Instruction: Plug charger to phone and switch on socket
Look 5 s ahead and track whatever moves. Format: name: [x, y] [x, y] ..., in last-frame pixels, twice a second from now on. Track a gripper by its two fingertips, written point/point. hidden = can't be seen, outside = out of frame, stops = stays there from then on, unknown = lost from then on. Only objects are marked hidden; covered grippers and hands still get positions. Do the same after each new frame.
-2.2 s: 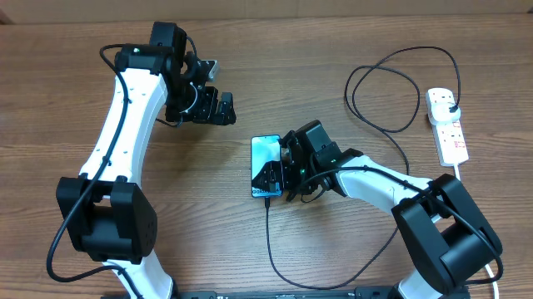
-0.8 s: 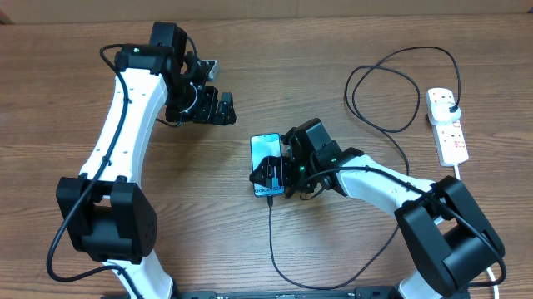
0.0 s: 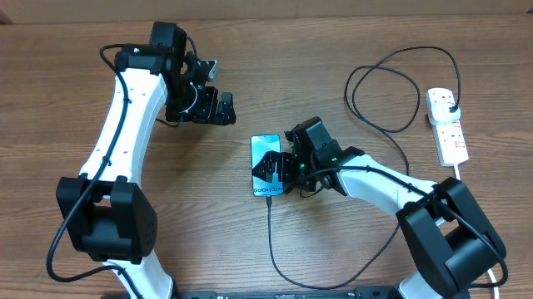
robot's right gripper: [258, 173]/[288, 180] [289, 163]/[325, 174] [379, 119]/[417, 136] [454, 127]/[486, 157] [500, 139]/[522, 176] [498, 138]/[521, 176] [498, 138]/[521, 175] [499, 138]/[521, 175] [511, 119]/[531, 157] [512, 118]/[531, 156] [508, 123]/[528, 161]

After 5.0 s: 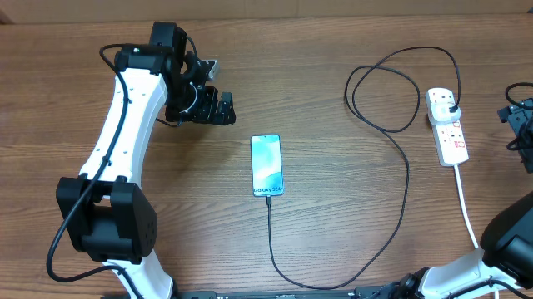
robot's right gripper: [508, 123]/[528, 161] [507, 124]/[528, 162] [507, 124]/[528, 162] [499, 128]/[531, 160] [497, 128]/[530, 159] [484, 132]/[514, 162] [473, 127]/[503, 154] [458, 119]/[492, 141] [465, 127]/[498, 150] [462, 126]/[493, 150] [458, 124]/[488, 149]

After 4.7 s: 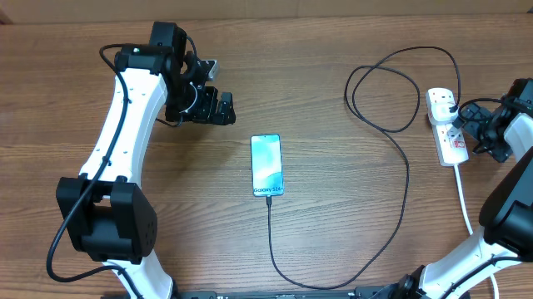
robot's left gripper: [199, 118]/[234, 120] [199, 118]/[234, 120] [199, 118]/[234, 120] [199, 118]/[234, 120] [199, 118]/[234, 120] [199, 118]/[234, 120] [199, 118]/[234, 120] [197, 118]/[233, 120] [196, 116]/[232, 118] [179, 99]/[222, 108] [167, 97]/[213, 108]
robot's right gripper: [459, 123]/[489, 147] [457, 125]/[487, 149] [455, 127]/[485, 151] [454, 132]/[488, 152] [452, 138]/[490, 152] stops

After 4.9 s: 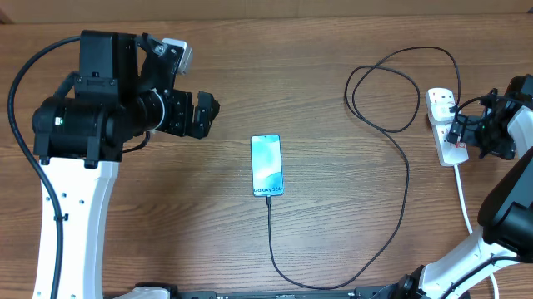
robot's left gripper: [170, 97]/[216, 108] [172, 82]/[217, 94] [201, 114]/[237, 130] [185, 159]/[223, 169] [179, 182]/[216, 186] [164, 180]/[204, 182] [145, 173]/[190, 176] stops

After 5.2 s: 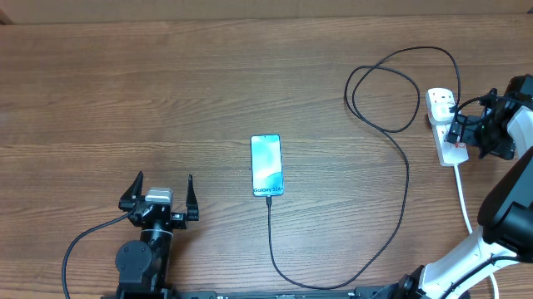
robot's right gripper: [450, 138]/[489, 149] [450, 138]/[489, 149] [450, 138]/[489, 149] [450, 138]/[489, 149] [450, 138]/[489, 149] [450, 138]/[489, 149] [450, 138]/[489, 149] [450, 138]/[489, 149] [450, 137]/[489, 148] [451, 94]/[500, 99] [451, 81]/[516, 80]

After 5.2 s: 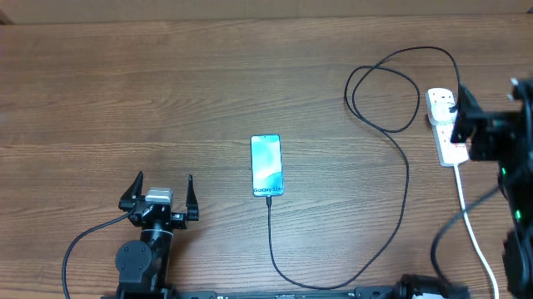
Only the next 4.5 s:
robot's right gripper: [466, 92]/outside [453, 118]/[521, 117] [436, 143]/[497, 141] [431, 148]/[490, 146] [427, 150]/[486, 147] [413, 153]/[471, 144] [410, 155]/[467, 146] [398, 175]/[449, 167] [399, 176]/[451, 167] [401, 177]/[453, 168]

